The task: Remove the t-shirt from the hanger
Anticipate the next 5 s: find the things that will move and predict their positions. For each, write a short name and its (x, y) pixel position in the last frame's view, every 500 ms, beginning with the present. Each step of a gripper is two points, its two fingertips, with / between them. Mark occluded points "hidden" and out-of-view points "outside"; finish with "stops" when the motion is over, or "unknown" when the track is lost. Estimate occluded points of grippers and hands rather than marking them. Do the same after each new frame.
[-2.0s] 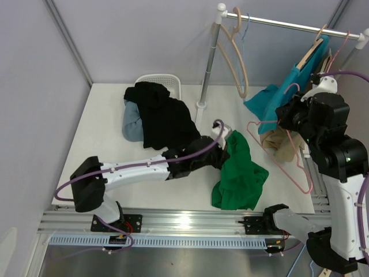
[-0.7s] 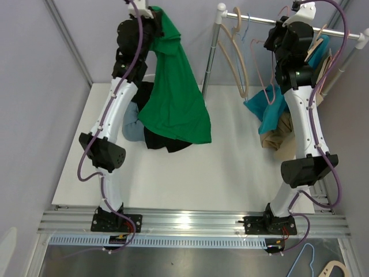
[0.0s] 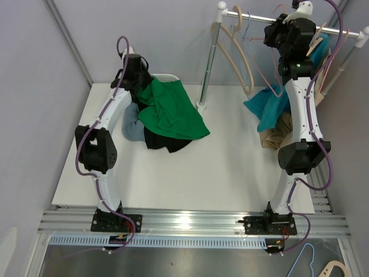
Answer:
pink wire hanger: (269, 56) (253, 62) (254, 61) (251, 58) stops
teal t-shirt: (284, 91) (284, 91) (284, 92) (284, 92) (284, 92) (284, 92) (282, 92) (270, 94) (259, 111) (257, 127) (258, 131)
wooden hanger: (308, 57) (308, 57) (308, 58) (308, 58) (308, 58) hidden hidden (283, 58) (274, 80) (274, 100) (276, 104)
robot's left gripper: (150, 77)/(150, 77) (150, 112)/(162, 101) (140, 89)/(155, 78) (139, 79)/(159, 71) (150, 74)/(170, 69) (157, 73)/(177, 70) (158, 74)/(178, 72) (164, 74)/(185, 75) (181, 87)/(202, 96) (227, 135)/(242, 157) (260, 165)/(270, 185)
robot's right gripper: (266, 29)/(266, 29) (246, 38)/(246, 38) (248, 37)/(259, 38) (292, 31)/(308, 38) (307, 48)/(322, 56) (305, 50)/(317, 57) (310, 47)/(310, 47) (295, 41)/(296, 41) (276, 66)/(277, 67) (279, 90)/(280, 91) (281, 92)/(281, 93)

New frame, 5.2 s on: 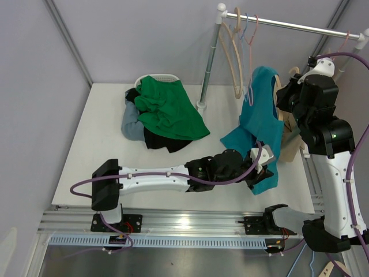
teal t-shirt: (258, 132) (258, 149) (255, 149) (251, 137) (246, 143) (230, 135) (197, 113) (159, 88) (158, 106) (160, 109) (160, 109)
wooden hanger: (276, 104) (273, 115) (273, 126) (274, 135) (274, 133) (275, 110) (268, 73) (269, 60) (258, 57) (260, 60) (266, 61)
robot's left gripper: (273, 174)/(273, 174) (265, 223)/(265, 223) (260, 198)/(260, 198) (255, 121)/(255, 121) (242, 131)/(242, 131) (207, 144)/(207, 144) (176, 52)/(176, 52) (118, 0)/(118, 0) (145, 61)/(145, 61) (144, 92)/(159, 83) (131, 75)/(151, 67)
robot's right gripper: (281, 92)/(281, 92) (277, 93)/(277, 93) (276, 95)/(277, 95) (280, 105)/(281, 105) (275, 113)/(275, 113) (281, 85)/(282, 85) (276, 50)/(276, 50) (275, 40)/(276, 40) (260, 40)/(260, 40) (254, 43)/(264, 45) (297, 47)/(320, 56)

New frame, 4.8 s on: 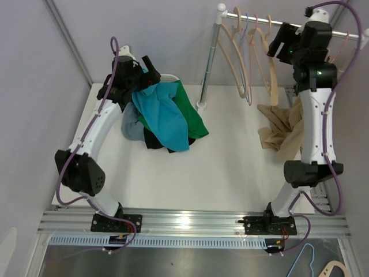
wooden hanger: (266, 61) (265, 61) (260, 61) stops
tan t-shirt: (297, 118) (297, 118) (297, 118) (297, 118) (295, 118) (289, 117) (276, 110) (276, 119) (274, 126) (273, 128) (271, 131)
pink wire hanger: (330, 70) hidden (330, 70) (330, 70) hidden hidden (287, 68) (293, 85) (295, 94) (293, 96) (294, 98)
robot's left gripper: (141, 83)/(158, 75) (139, 77)/(160, 72) (180, 79)/(201, 83) (184, 72)/(205, 78) (188, 76)/(208, 83) (189, 77)/(209, 84) (196, 78)/(214, 87) (218, 94)/(235, 111) (245, 152)/(251, 177) (266, 156)/(270, 179) (271, 174)/(271, 174)
robot's right gripper: (270, 46)/(290, 51) (316, 56)/(340, 67) (321, 69)/(341, 80) (327, 66)/(339, 73) (327, 65)/(331, 67) (319, 63)/(319, 63) (291, 54)/(291, 54) (298, 69)/(298, 69) (298, 84)/(298, 84) (295, 85)/(295, 85) (295, 85)/(295, 85)

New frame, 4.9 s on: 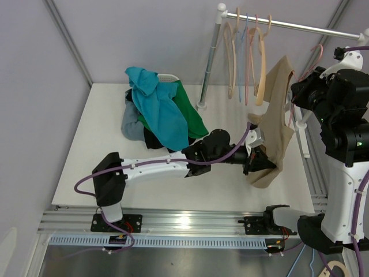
tan t-shirt: (273, 126) (265, 147) (252, 152) (225, 149) (196, 136) (166, 99) (162, 101) (166, 115) stops
pink wire hanger: (293, 96) (296, 105) (295, 111) (287, 86) (281, 63) (280, 53) (274, 53) (263, 58) (263, 59) (266, 60) (267, 62)
robot's left gripper: (276, 166)/(276, 166) (267, 220)/(267, 220) (253, 151)/(253, 151) (227, 164)/(227, 164) (187, 82)/(187, 82) (150, 4)/(150, 4) (150, 43)/(150, 43) (169, 106)/(169, 106) (161, 102)/(165, 99) (145, 91)/(159, 81) (133, 83)/(150, 74)
robot's right gripper: (295, 85)/(295, 85) (288, 91)/(288, 91) (297, 99)/(297, 99) (298, 75)/(298, 75) (279, 48)/(279, 48) (279, 39)/(279, 39) (276, 39)/(276, 39) (265, 45)/(265, 45) (263, 48)/(263, 48) (267, 50)/(272, 51) (275, 35)/(299, 42)

